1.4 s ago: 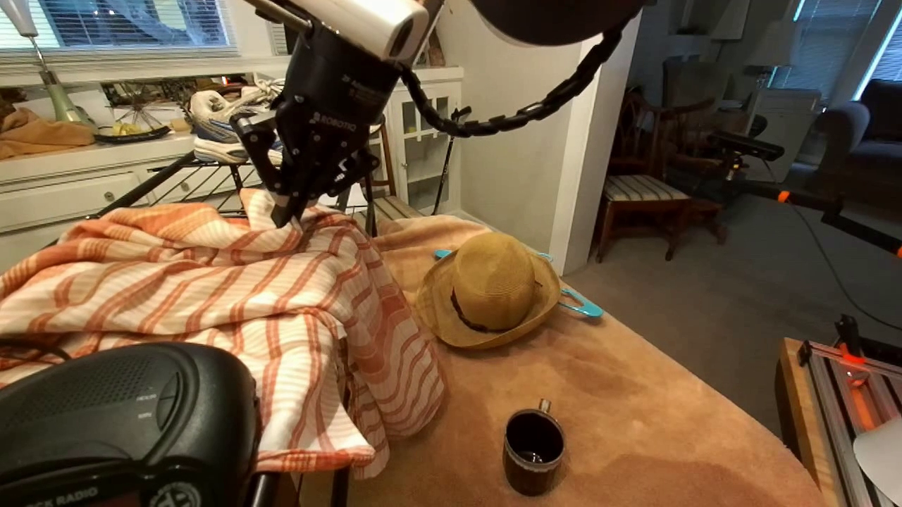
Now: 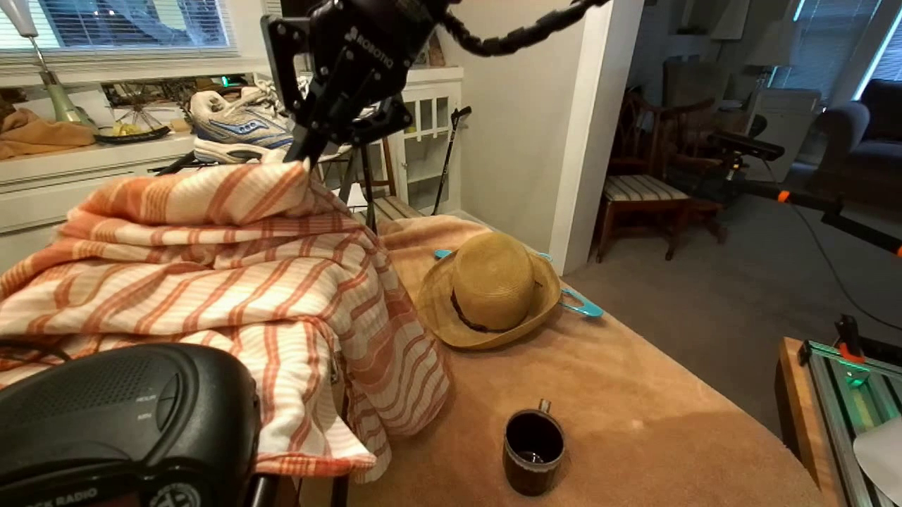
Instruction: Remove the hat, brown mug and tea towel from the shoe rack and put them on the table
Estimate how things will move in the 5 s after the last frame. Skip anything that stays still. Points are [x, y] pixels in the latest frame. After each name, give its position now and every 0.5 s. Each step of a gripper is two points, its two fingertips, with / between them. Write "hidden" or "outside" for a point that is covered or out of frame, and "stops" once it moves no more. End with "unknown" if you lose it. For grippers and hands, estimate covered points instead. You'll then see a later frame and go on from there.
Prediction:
orange and white striped tea towel: [240, 299] [263, 295] [287, 291] [307, 292] [319, 301] [331, 310] [348, 315] [367, 318] [386, 321] stops
long white flat packet: hidden hidden hidden hidden hidden [39, 341] [77, 323] [134, 297] [190, 270] [200, 268] [200, 268]
gripper: [294, 173]/[298, 174] [355, 125]/[359, 128] [405, 111]/[407, 113] [428, 85]/[430, 87] [453, 80]/[455, 82] [499, 124]/[501, 126] [508, 129]/[510, 131] [515, 129]/[516, 131] [536, 134]/[537, 136] [539, 134]/[540, 135] [544, 139]/[544, 141]

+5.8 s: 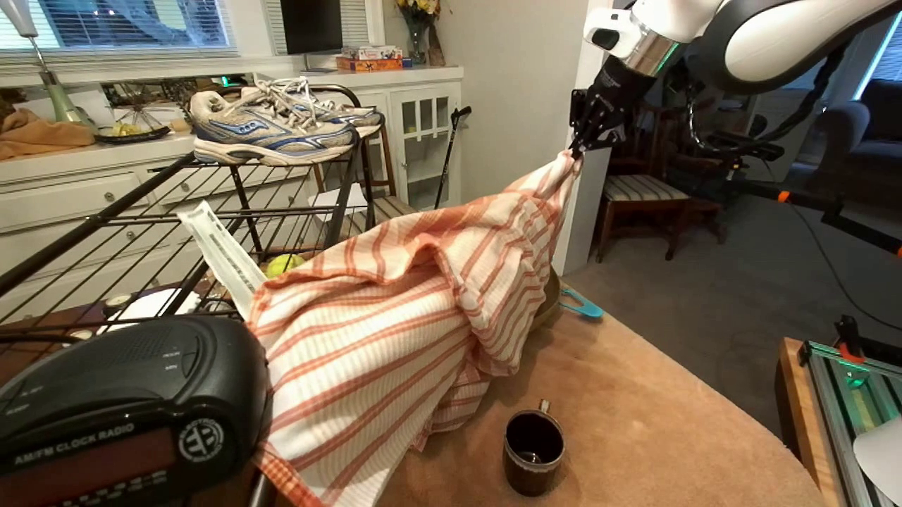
orange and white striped tea towel: [417, 323] [489, 324] [497, 338] [494, 342] [490, 351] [486, 360] [481, 367] [476, 371] [473, 374] [477, 371] [481, 369]
long white flat packet: [230, 266] [197, 229] hidden hidden hidden hidden hidden hidden hidden hidden hidden
gripper: [570, 155]/[571, 156] [579, 154]/[580, 156] [581, 154]/[582, 155] [570, 173]/[570, 174] [546, 230]/[548, 231] [532, 286]/[534, 287] [530, 308]/[532, 309] [513, 353]/[515, 354] [513, 377]/[523, 382] [490, 281]/[532, 305] [541, 181]/[605, 203]

